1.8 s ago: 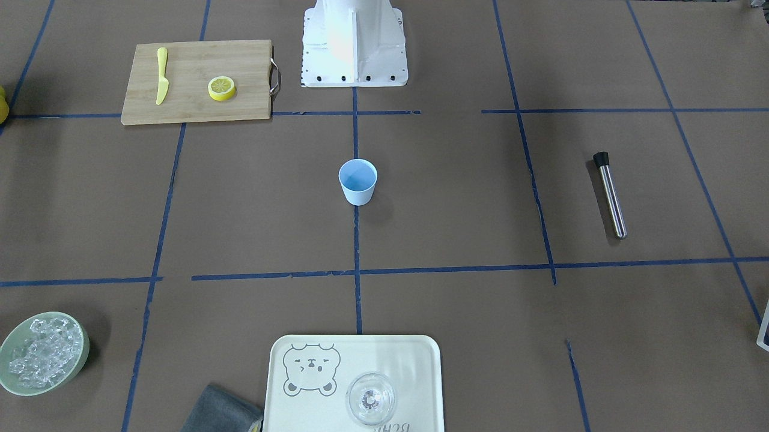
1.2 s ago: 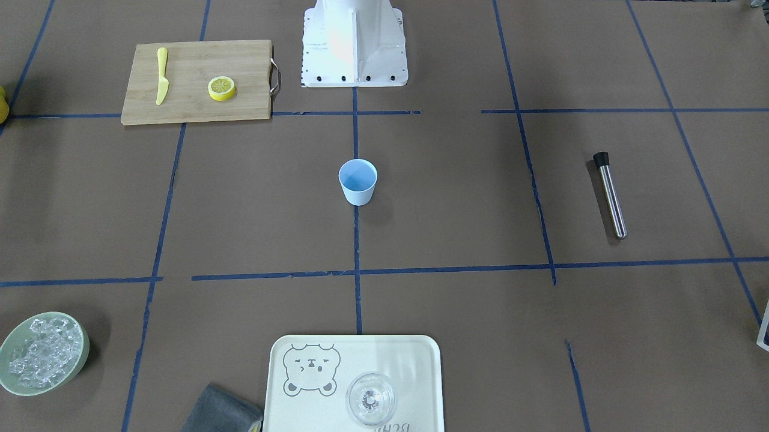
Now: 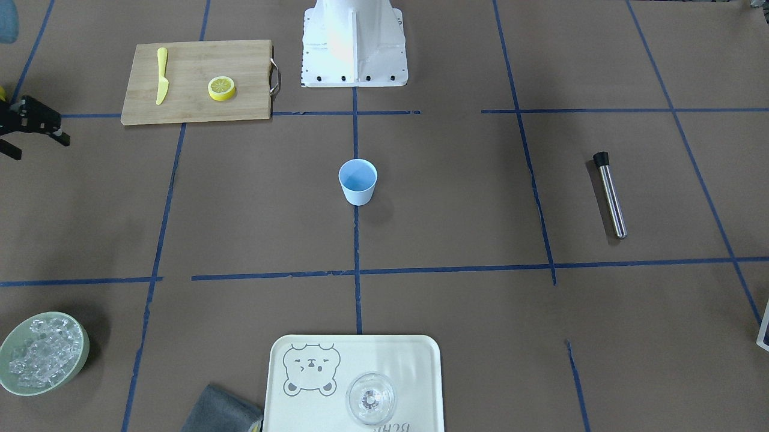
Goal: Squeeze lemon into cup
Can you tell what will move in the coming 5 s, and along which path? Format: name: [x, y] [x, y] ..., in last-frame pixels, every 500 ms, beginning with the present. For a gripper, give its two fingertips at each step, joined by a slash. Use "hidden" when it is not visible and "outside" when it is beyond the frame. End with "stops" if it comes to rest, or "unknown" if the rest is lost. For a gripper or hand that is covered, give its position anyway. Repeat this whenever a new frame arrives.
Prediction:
robot's right gripper: [66, 142]/[21, 155] [155, 116]/[116, 129] [213, 94]/[176, 103] [233, 82]/[196, 88] [240, 85]/[203, 88] [241, 88]/[205, 90] [238, 90]/[204, 92] stops

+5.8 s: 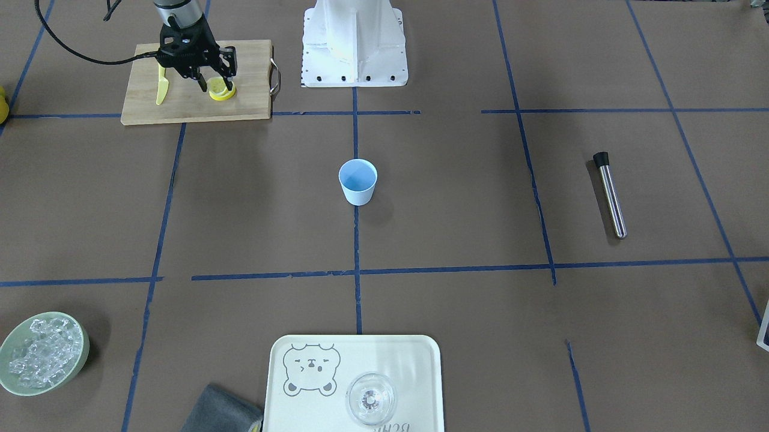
lemon slice: [216, 84] [218, 83] [239, 96] [272, 116] [305, 137] [323, 151] [346, 170] [355, 179] [357, 184] stops
robot's left gripper: outside outside outside outside outside outside outside outside outside [752, 185]/[711, 173] [665, 208]/[628, 203]
robot's right gripper: [229, 89]/[207, 90] [229, 86]/[206, 88] [248, 89]/[225, 92] [278, 108]/[255, 111] [322, 141]/[298, 142] [360, 173]/[335, 172] [366, 182]/[341, 180] [369, 178]/[341, 177] [370, 175]/[337, 173] [316, 168]/[279, 167] [226, 174]/[182, 176]

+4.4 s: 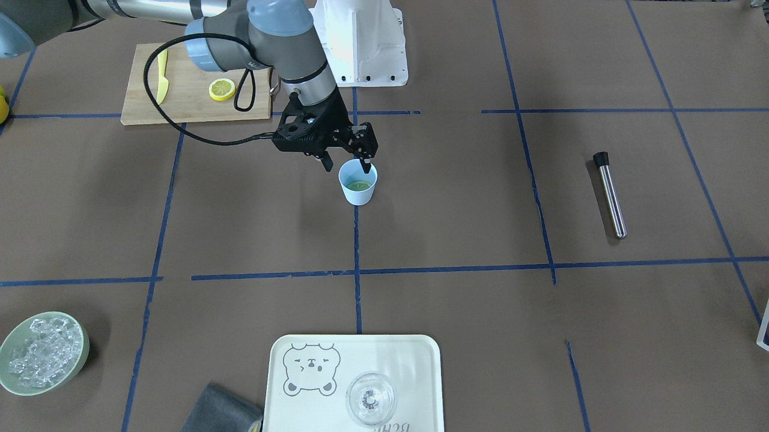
steel muddler with black tip: [609, 194] [609, 194] [609, 194] [608, 194] [607, 194] [585, 190] [519, 178] [455, 166] [399, 153] [368, 149] [361, 153]
robot's left gripper: outside/[741, 161] [677, 205]/[639, 199] [639, 212]/[605, 208] [635, 215]/[605, 214] [623, 215]/[597, 214] [612, 215]/[600, 214] [582, 200]/[569, 197] [450, 179]/[436, 171] [387, 169]/[373, 160] [373, 146]/[358, 140] [361, 149]/[346, 144]
robot's right gripper: [337, 168]/[301, 167] [244, 172]/[201, 174] [196, 175]/[152, 177] [194, 176]/[150, 178] [195, 176]/[151, 178] [196, 176]/[151, 178] [196, 176]/[151, 178] [194, 177]/[149, 179] [193, 174]/[147, 177] [183, 177]/[137, 179] [182, 176]/[137, 178]

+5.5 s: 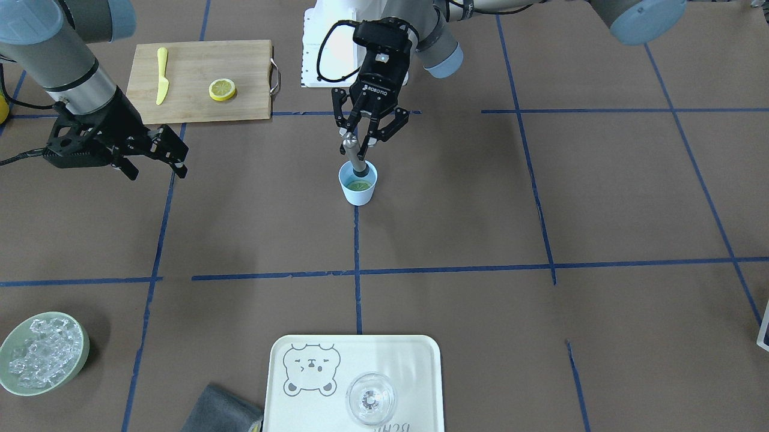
steel muddler with black tip: [354, 157] [352, 163] [349, 168] [344, 162] [339, 146] [354, 142] [408, 160] [462, 178] [513, 188] [559, 181] [604, 174]
robot's left gripper: [355, 161]/[340, 156] [348, 169]/[334, 165] [347, 173]/[333, 168] [349, 174]/[335, 169] [345, 166]/[331, 161] [333, 123]/[317, 117] [345, 143]/[330, 134] [411, 187]/[397, 178] [529, 206]/[515, 199] [594, 187]/[580, 186] [618, 191]/[605, 191]
robot's right gripper: [183, 176]/[138, 177] [183, 178]/[138, 179] [184, 178]/[139, 179] [185, 177]/[140, 178] [186, 176]/[141, 178] [188, 175]/[143, 177] [188, 175]/[144, 177] [189, 175]/[144, 177] [182, 178]/[137, 179] [137, 185]/[91, 183] [103, 178]/[56, 177]

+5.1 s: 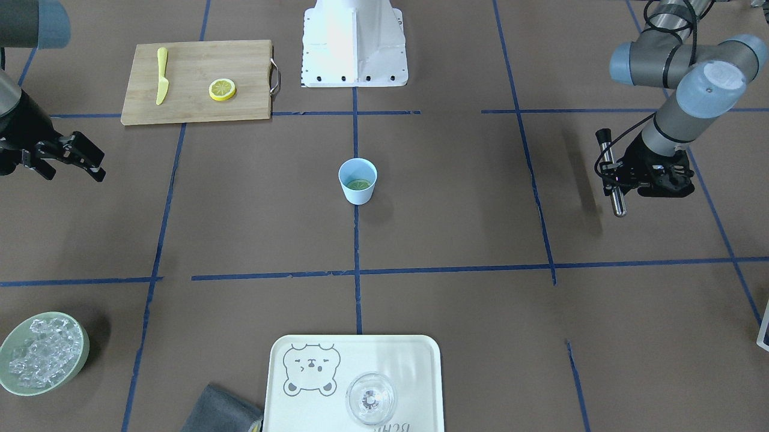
robot's left gripper: [618, 193]/[606, 192] [619, 199]/[607, 199] [619, 203]/[606, 203] [639, 198]/[599, 197] [714, 179]/[669, 169] outside/[726, 162] outside/[743, 149] outside outside outside outside
robot's right gripper: [102, 178]/[55, 176] [101, 176]/[55, 175] [101, 176]/[55, 174] [99, 175]/[52, 173] [49, 159]/[1, 160] outside outside outside outside outside outside

